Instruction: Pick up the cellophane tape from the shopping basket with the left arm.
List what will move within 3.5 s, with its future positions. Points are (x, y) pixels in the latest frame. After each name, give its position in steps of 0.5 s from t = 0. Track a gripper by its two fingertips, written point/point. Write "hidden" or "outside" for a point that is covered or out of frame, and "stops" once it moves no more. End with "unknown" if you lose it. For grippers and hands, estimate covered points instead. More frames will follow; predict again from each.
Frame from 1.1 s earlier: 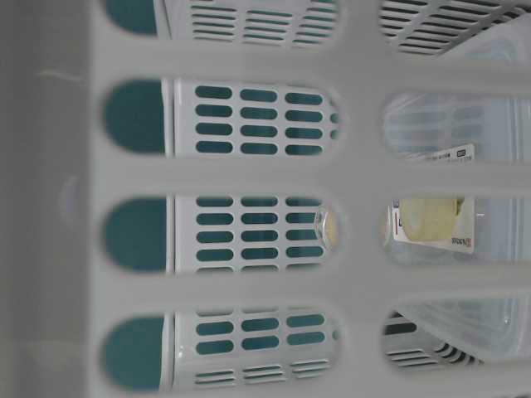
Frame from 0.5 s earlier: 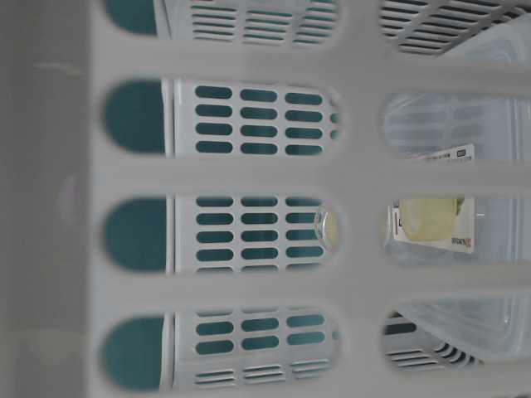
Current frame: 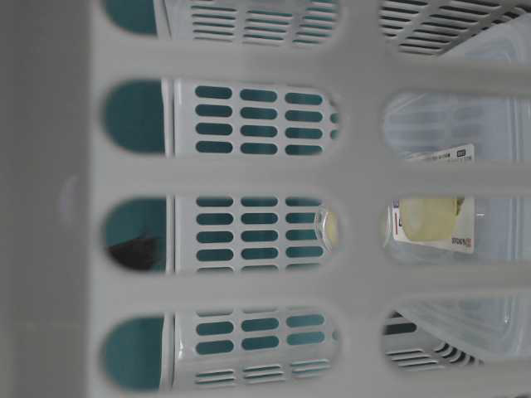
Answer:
yellow roll of cellophane tape: (428, 207) (428, 207) (428, 207) (428, 207) (398, 204) (239, 190) (148, 186) (146, 191)
black robot gripper: (158, 241)/(151, 260) (261, 234)/(254, 240) (364, 228)/(358, 220) (468, 221)/(461, 199) (436, 204)/(428, 189) (261, 186)/(252, 177) (162, 186)/(154, 176) (160, 194)/(152, 182)

